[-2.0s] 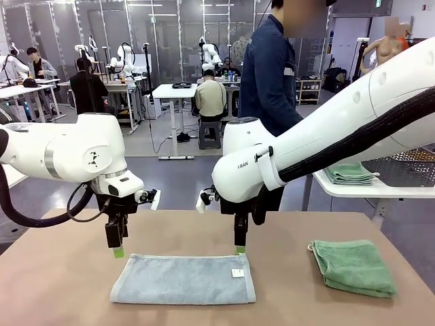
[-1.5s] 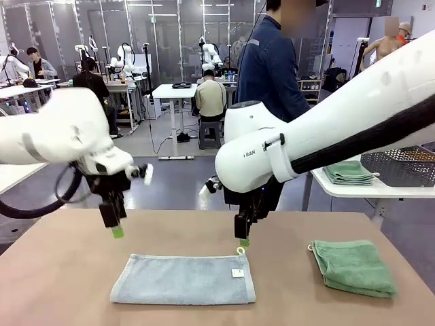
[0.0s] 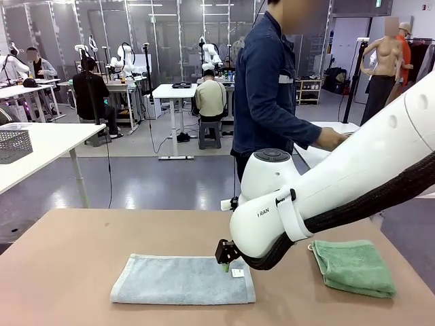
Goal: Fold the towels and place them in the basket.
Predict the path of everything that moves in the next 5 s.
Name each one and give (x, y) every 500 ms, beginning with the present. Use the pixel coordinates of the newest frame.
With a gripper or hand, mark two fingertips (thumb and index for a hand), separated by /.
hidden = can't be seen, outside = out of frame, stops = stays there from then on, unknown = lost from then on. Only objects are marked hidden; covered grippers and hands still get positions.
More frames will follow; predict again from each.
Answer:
light blue towel: (184, 279) (184, 279) (184, 279) (185, 279) (185, 280) (186, 280) (208, 280) (209, 278) (201, 280) (195, 281) (194, 282)
dark grey perforated basket: hidden hidden (404, 166) (404, 166) (404, 166) (404, 166) (404, 166) (404, 166) (399, 165) (386, 164) (373, 160)
hand on the left: (348, 137)/(349, 145) outside outside outside outside outside outside (355, 177)/(352, 184) outside outside outside
robot's right gripper: (258, 264)/(227, 269) (259, 265)/(228, 270) (266, 277)/(235, 279) (249, 281)/(244, 281) (245, 281)/(243, 281) (245, 282)/(242, 282) (260, 268)/(257, 269) (249, 241)/(246, 242) (212, 255)/(209, 256) (185, 272)/(181, 272) (190, 264)/(162, 264)

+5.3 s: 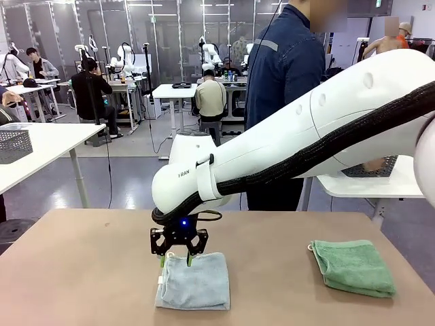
dark grey perforated basket: (365, 157) hidden hidden hidden hidden hidden (342, 137) stops
hand on the left: (384, 161)/(377, 170) outside outside outside outside (298, 175)/(292, 180) outside outside outside (257, 168)/(251, 173) (250, 168)/(246, 173)
robot's right gripper: (186, 265)/(163, 265) (195, 261)/(162, 259) (193, 261)/(160, 259) (193, 261)/(160, 259) (193, 261)/(160, 259) (193, 261)/(160, 259) (209, 253)/(176, 244) (240, 263)/(213, 244) (238, 279)/(214, 261) (228, 281)/(205, 263) (219, 279)/(204, 268)

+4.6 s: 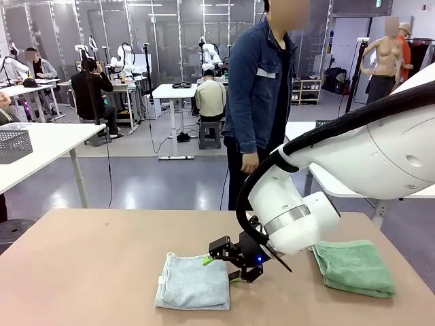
light blue towel: (194, 283) (192, 283) (186, 283) (181, 283) (181, 282) (222, 272) (270, 256) (306, 238) (328, 240) (338, 246) (341, 252)
hand on the left: (257, 168)/(251, 173) (249, 168)/(245, 173) (207, 172)/(204, 177) (187, 177)/(184, 183) (206, 185)/(204, 191) (217, 190)/(214, 195) (209, 193)/(206, 199) (195, 197)/(192, 203) (191, 200)/(188, 206) (193, 201)/(190, 207) (197, 199)/(194, 205)
hand on the right: outside outside outside (247, 164)/(250, 169) (277, 185)/(279, 190) outside outside (268, 194)/(269, 200) (265, 195)/(266, 201) (265, 196)/(266, 201) (270, 196)/(270, 201)
robot's right gripper: (227, 281)/(205, 263) (209, 275)/(208, 274) (206, 277)/(201, 274) (204, 277)/(202, 276) (204, 277)/(202, 276) (226, 261)/(225, 260) (278, 229)/(276, 228) (309, 215)/(307, 215) (331, 212)/(330, 212) (346, 225)/(344, 225) (371, 235)/(349, 234)

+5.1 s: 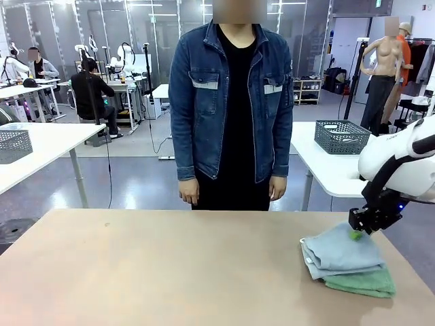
light blue towel: (341, 253) (343, 254) (344, 255) (344, 255) (344, 255) (344, 255) (344, 255) (348, 259) (341, 256) (324, 205) (303, 156)
green folded towel: (353, 268) (353, 268) (353, 268) (353, 268) (353, 268) (353, 268) (353, 268) (355, 269) (350, 264) (330, 210) (305, 158)
hand on the left: (198, 199)/(195, 205) (194, 200)/(192, 206) (186, 202)/(183, 208) (175, 204)/(172, 210) (185, 204)/(182, 210) (198, 203)/(195, 209) (208, 197)/(205, 203) (210, 192)/(206, 197) (207, 190)/(204, 196) (196, 202)/(194, 208) (211, 211)/(206, 218)
hand on the right: (271, 196)/(271, 201) (267, 196)/(267, 201) (259, 196)/(260, 201) (251, 196)/(253, 202) (261, 200)/(263, 205) (297, 203)/(299, 210) (351, 221)/(362, 234) (370, 255)/(390, 265) (352, 255)/(379, 259) (332, 194)/(345, 195) (310, 143)/(315, 143)
robot's right gripper: (372, 235)/(348, 234) (380, 229)/(352, 230) (378, 230)/(350, 231) (378, 230)/(350, 231) (389, 210)/(361, 212) outside/(412, 136) outside outside stops

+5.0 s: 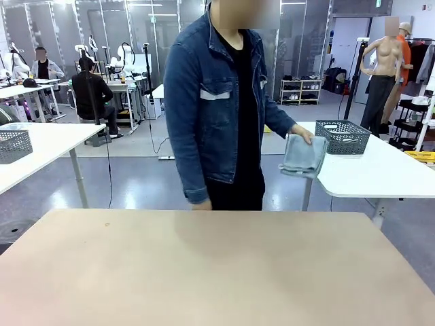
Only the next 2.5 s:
light blue towel: (303, 156) (332, 126) (343, 121) (343, 132) stops
green folded towel: (305, 158) (333, 129) hidden hidden hidden hidden
hand on the left: (211, 211)/(206, 218) (258, 193)/(251, 199) (277, 186)/(268, 191) (279, 186)/(267, 189) (297, 179)/(286, 184) (289, 199)/(276, 203)
hand on the right: (310, 143)/(315, 143) (322, 122)/(329, 121) (328, 117)/(335, 115) (331, 122)/(337, 119) outside outside

